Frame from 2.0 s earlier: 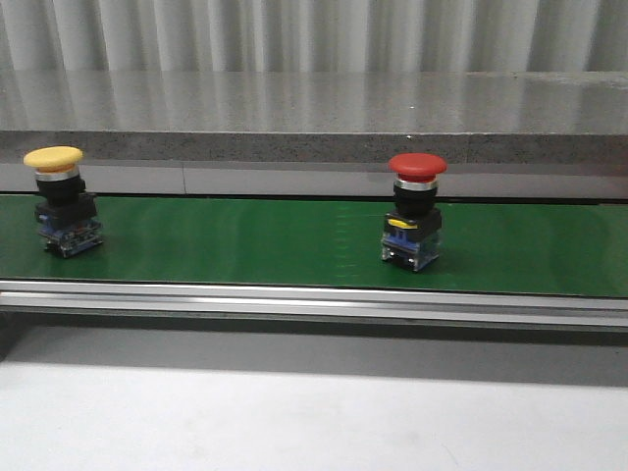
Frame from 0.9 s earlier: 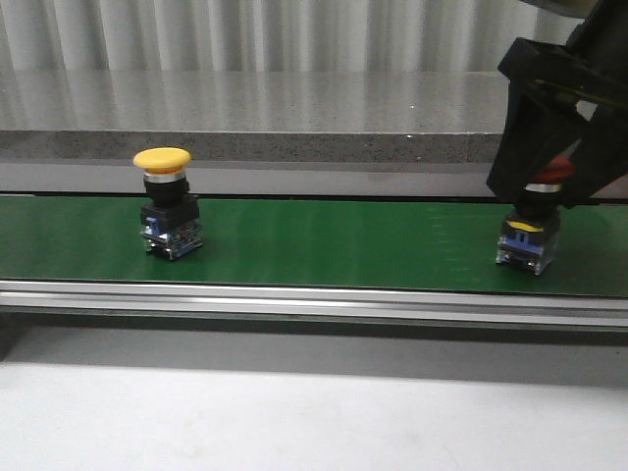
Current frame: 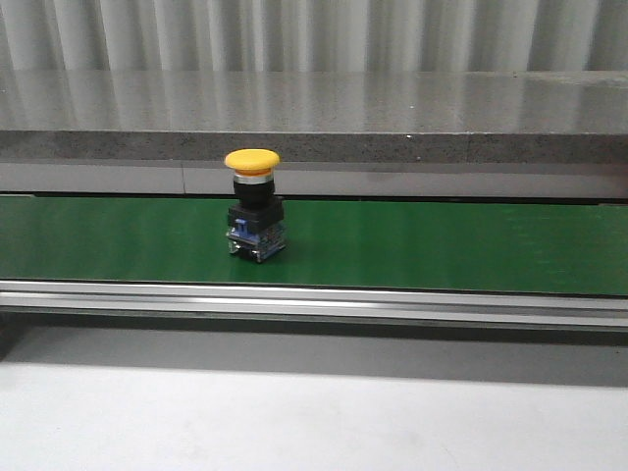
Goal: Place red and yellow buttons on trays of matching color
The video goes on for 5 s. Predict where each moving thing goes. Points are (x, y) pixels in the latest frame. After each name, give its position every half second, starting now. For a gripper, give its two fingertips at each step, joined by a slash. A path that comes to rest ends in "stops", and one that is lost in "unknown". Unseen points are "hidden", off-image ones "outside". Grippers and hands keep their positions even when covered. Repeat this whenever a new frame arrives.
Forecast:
yellow push button: (255, 205) (308, 206) (357, 207) (408, 208) (465, 209) (522, 210) (577, 211) (626, 212) hidden hidden hidden
robot's right gripper: outside outside outside outside outside outside outside (610, 183)/outside outside outside outside

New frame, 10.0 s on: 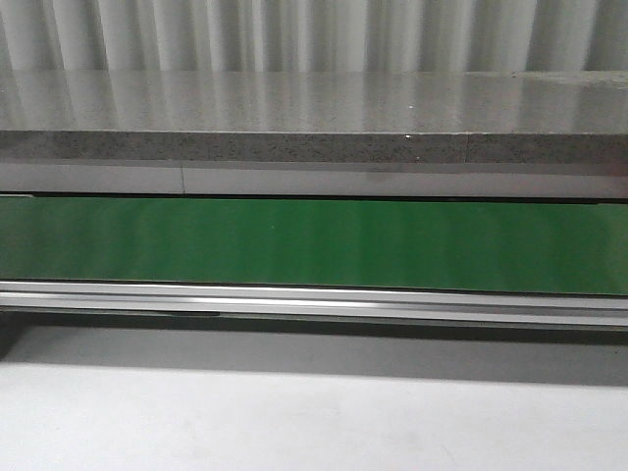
yellow push button: hidden hidden hidden hidden hidden hidden (0, 198) (15, 195) (53, 194) (99, 194) (149, 195)

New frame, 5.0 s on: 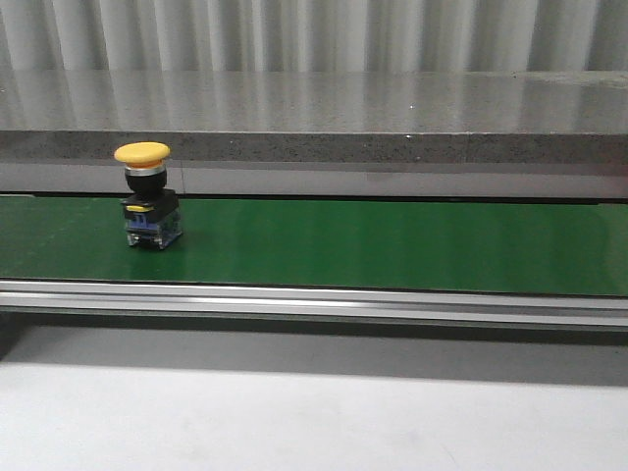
yellow push button: (149, 195) (199, 196) (246, 198) (295, 199) (345, 199) (396, 200) (446, 201) (498, 201) (547, 202) (584, 203) hidden
red push button: hidden hidden hidden hidden hidden (8, 196) (45, 196) (90, 197) (136, 198) (185, 199) (234, 200)
robot's right gripper: outside outside outside outside outside outside outside outside (544, 141)/(626, 139) (564, 185)/(611, 187) (599, 121)/outside

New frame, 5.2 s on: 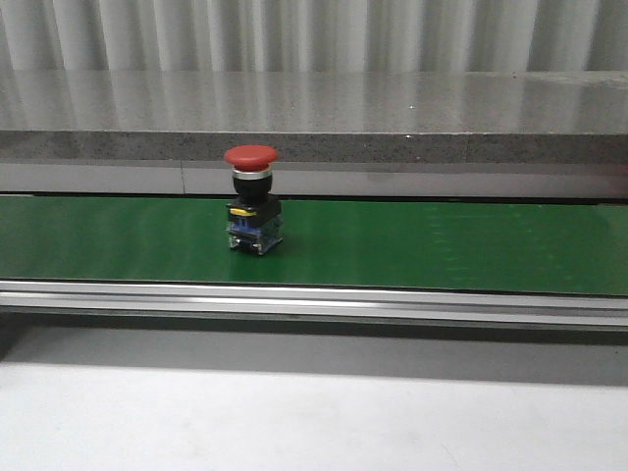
red push button: (253, 200) (302, 201) (353, 202) (404, 202) (457, 203) (516, 204) (571, 205) (616, 206) hidden hidden hidden

